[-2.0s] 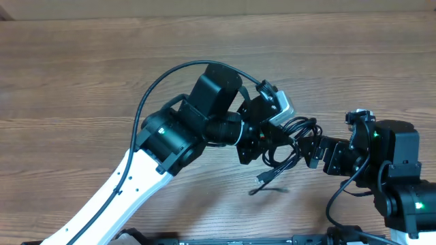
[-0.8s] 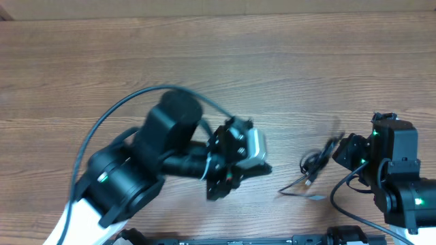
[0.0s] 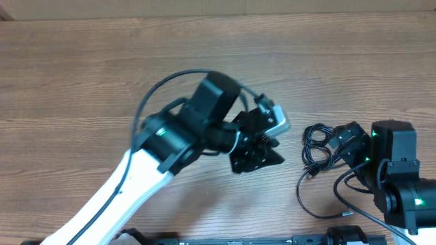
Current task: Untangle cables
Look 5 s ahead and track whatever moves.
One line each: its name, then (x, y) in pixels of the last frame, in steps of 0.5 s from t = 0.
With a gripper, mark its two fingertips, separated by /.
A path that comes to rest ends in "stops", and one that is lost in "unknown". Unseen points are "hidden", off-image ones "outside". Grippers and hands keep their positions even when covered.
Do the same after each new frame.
black cable bundle: (321, 159) (322, 159) (323, 159) (323, 159) (323, 160) (323, 160) (324, 161) (307, 141) (290, 130) (287, 134) (289, 140)
robot's left gripper: (277, 148)/(282, 161) (291, 129)/(304, 145) (299, 145)/(322, 156) (301, 134)/(327, 141) (303, 134)/(329, 139) (308, 134)/(331, 137) (320, 146)/(321, 146) (296, 130)/(296, 130) (285, 116)/(285, 116) (285, 123)/(285, 123) (289, 133)/(289, 133)
robot's right gripper: (336, 132)/(362, 161) (346, 130)/(360, 165) (348, 129)/(360, 166) (347, 136)/(360, 173) (347, 138)/(361, 174) (346, 142)/(362, 178) (346, 145)/(363, 181) (342, 146)/(368, 177) (320, 140)/(352, 158) (299, 142)/(326, 144) (309, 138)/(319, 138)

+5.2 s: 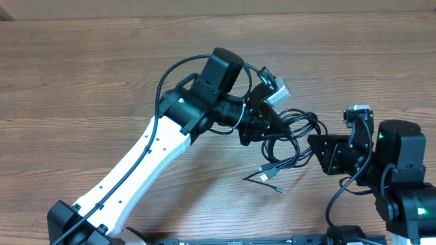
black cable bundle: (290, 142) (289, 141) (292, 139) (294, 147) (290, 148) (287, 145) (284, 138) (276, 127) (248, 105) (245, 123) (249, 161)
robot's left gripper: (289, 133)/(290, 133) (290, 132)/(290, 133) (289, 135)/(289, 135) (291, 144)/(291, 144) (286, 150)/(286, 151) (288, 155)/(288, 155) (283, 145)/(283, 145) (264, 123)/(264, 123) (240, 102)/(240, 103) (236, 120)/(236, 120) (248, 167)/(248, 167)
robot's right gripper: (311, 139)/(316, 139) (305, 136)/(305, 136) (311, 121)/(311, 121) (324, 124)/(324, 124) (322, 127)/(323, 127) (330, 116)/(354, 130) (331, 120)/(360, 135) (330, 122)/(364, 139) (336, 122)/(371, 141) (303, 127)/(337, 129) (280, 158)/(304, 139)

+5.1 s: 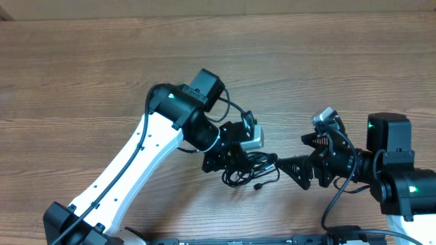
black cable bundle: (250, 168) (260, 169) (267, 166) (272, 163) (269, 134) (268, 132) (268, 135) (268, 140) stops
robot's left gripper: (250, 170)/(250, 170) (262, 169)/(262, 169) (271, 170)/(266, 186) (244, 139)/(251, 174) (226, 116)/(250, 142) (237, 123)/(237, 124) (241, 127)/(241, 127) (242, 128)/(242, 128) (242, 129)/(242, 129) (244, 126)/(244, 126) (265, 105)/(266, 105)
robot's right gripper: (278, 163)/(299, 140) (277, 179)/(286, 155) (281, 168)/(281, 168) (282, 149)/(282, 149) (284, 116)/(284, 116) (282, 120)/(282, 120) (280, 124)/(280, 124) (278, 132)/(278, 131) (275, 138)/(275, 138) (281, 130)/(282, 129) (283, 133)/(283, 133)

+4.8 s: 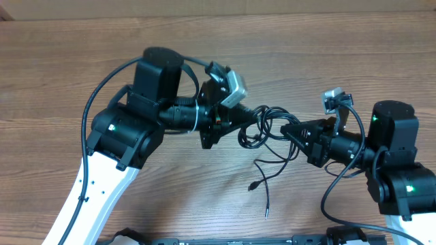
robot's left gripper: (257, 118)/(257, 118) (256, 81)/(256, 81) (194, 78)/(203, 80) (206, 94)/(239, 112) (232, 111)/(248, 123) (241, 111)/(251, 120) (247, 114)/(251, 117) (249, 115)/(251, 117) stops
robot's right gripper: (284, 129)/(284, 129) (283, 134)/(283, 134) (283, 134)/(283, 134) (283, 130)/(283, 130) (281, 120)/(281, 120) (279, 120)/(279, 120) stops

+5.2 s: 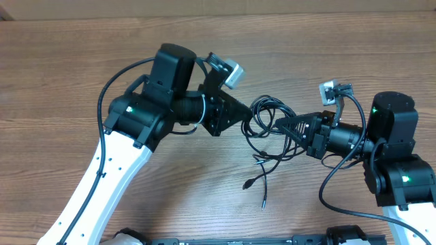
black cable bundle: (270, 135) (268, 142) (271, 155) (271, 148) (269, 141) (266, 134) (270, 131) (270, 130) stops
robot's left gripper: (249, 113)/(250, 113) (242, 97)/(242, 97) (209, 50)/(210, 50) (208, 88)/(216, 90) (237, 103)/(247, 115) (246, 102)/(249, 104) (250, 101)/(257, 106) (248, 99)/(261, 108) (249, 99)/(260, 107) (258, 101)/(260, 103) (258, 102)/(258, 102)
robot's right gripper: (278, 123)/(278, 123) (278, 132)/(278, 131) (280, 144)/(280, 144) (281, 132)/(281, 132) (282, 119)/(282, 119) (280, 116)/(280, 116) (281, 114)/(281, 115) (285, 106)/(286, 106) (281, 107)/(281, 107) (280, 108)/(280, 108) (279, 113)/(279, 114)

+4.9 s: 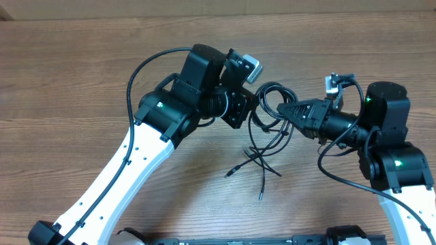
black cable bundle: (270, 127) (268, 130) (268, 139) (268, 147) (268, 141) (266, 139) (262, 140) (262, 138) (263, 134) (265, 143) (267, 149)
robot's left gripper: (258, 102)/(259, 102) (259, 100)/(259, 100) (249, 86)/(249, 86) (219, 52)/(220, 52) (222, 87)/(234, 95) (247, 108)/(255, 122) (242, 105)/(249, 116) (250, 109)/(252, 112) (253, 109)/(254, 109) (267, 105)/(267, 105) (245, 68)/(245, 68)
robot's right gripper: (279, 110)/(279, 110) (282, 120)/(282, 120) (284, 123)/(284, 123) (284, 139)/(284, 139) (282, 127)/(282, 127) (277, 124)/(277, 124) (275, 125)/(275, 125) (275, 124)/(275, 124) (274, 122)/(274, 122) (278, 131)/(278, 131) (283, 145)/(283, 145)

